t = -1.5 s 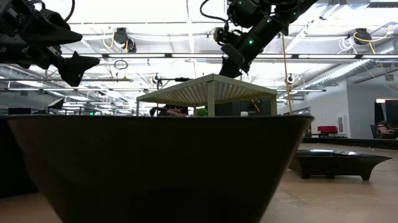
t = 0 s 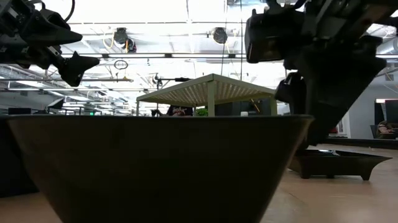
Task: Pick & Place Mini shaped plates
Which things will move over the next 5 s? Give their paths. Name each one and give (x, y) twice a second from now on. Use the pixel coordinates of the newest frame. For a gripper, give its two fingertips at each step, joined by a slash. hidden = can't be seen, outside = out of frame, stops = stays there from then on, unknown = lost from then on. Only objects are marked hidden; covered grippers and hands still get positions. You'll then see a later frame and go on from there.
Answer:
black square footed plate: (336, 164) (339, 165) (327, 161) (307, 160) (305, 163) (306, 164) (302, 163) (284, 119) (233, 42) (222, 59) (223, 71)
robot's right gripper: (316, 146)/(305, 148) (307, 150)/(299, 151) (314, 164)/(309, 163) (294, 125)/(294, 125) (270, 60)/(269, 64) (291, 136)/(283, 140) (297, 162)/(292, 162) (290, 146)/(290, 146) (226, 32)/(226, 32) (223, 56)/(223, 56) (217, 71)/(217, 71)

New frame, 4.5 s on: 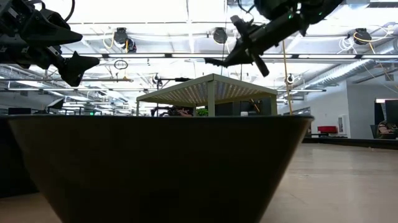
black square footed plate: (223, 62) (223, 71) (223, 78) hidden hidden hidden hidden hidden hidden hidden hidden
robot's left gripper: (100, 61)/(82, 39) (100, 61)/(82, 39) (100, 61)/(82, 39) (100, 61)/(82, 38) (100, 61)/(82, 39) (102, 55)/(84, 33) (109, 53)/(99, 32) (107, 75)/(108, 60) (103, 92)/(105, 73) (74, 125)/(92, 115) (97, 141)/(113, 132)
robot's right gripper: (224, 58)/(224, 58) (217, 72)/(217, 72) (218, 73)/(219, 74) (217, 38)/(218, 43) (264, 11)/(262, 15) (296, 41)/(296, 42) (284, 67)/(284, 67) (289, 73)/(289, 73) stops

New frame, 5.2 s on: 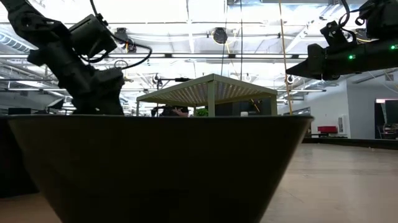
black mini plate: hidden hidden hidden hidden hidden hidden (142, 51) (162, 38) (172, 81) (169, 89) (169, 89)
robot's left gripper: (116, 137)/(127, 125) (105, 135)/(118, 122) (90, 131)/(108, 123) (84, 143)/(101, 140) (94, 141)/(99, 140) (103, 135)/(103, 135) (127, 71)/(127, 71) (153, 43)/(153, 43) (163, 81)/(164, 81) (155, 89)/(155, 89) (153, 89)/(156, 88)

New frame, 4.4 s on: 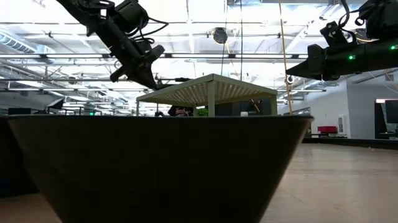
black mini plate: hidden hidden hidden hidden hidden hidden hidden hidden (154, 58) (163, 39) (177, 53)
robot's left gripper: (155, 89)/(156, 89) (154, 89)/(156, 88) (157, 76)/(161, 74) (145, 76)/(150, 71) (131, 120)/(138, 118) (125, 142)/(131, 143) (126, 142)/(129, 143) (129, 140)/(129, 140) (138, 94)/(138, 93) (156, 26)/(156, 26) (164, 54)/(164, 54)

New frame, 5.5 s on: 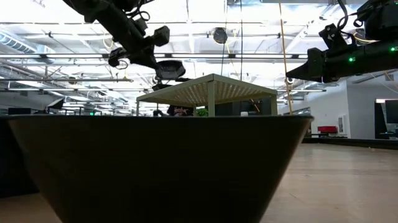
black mini plate: (170, 70) (167, 79) (168, 83) (168, 87) stops
robot's left gripper: (157, 69)/(158, 68) (155, 72)/(157, 72) (154, 66)/(162, 63) (117, 68)/(124, 59) (115, 69)/(118, 57) (146, 84)/(141, 73) (124, 113)/(111, 101) (128, 119)/(118, 112) (133, 146)/(124, 144) (132, 146)/(127, 145) (141, 100)/(140, 100)

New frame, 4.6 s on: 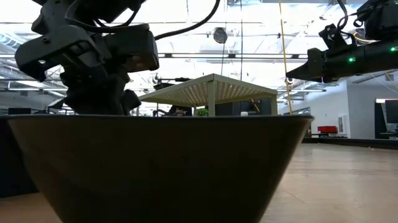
black mini plate: hidden (134, 96) (178, 33) (174, 39) (179, 58) (172, 73) (170, 80) (168, 86) stops
robot's left gripper: (132, 146)/(129, 145) (150, 82)/(149, 81) (169, 32)/(169, 31) (159, 40)/(160, 39) (167, 56)/(168, 55) (158, 69)/(160, 68) (155, 73)/(156, 72) (154, 73)/(159, 70) (168, 38)/(172, 34) (103, 64)/(108, 59) outside

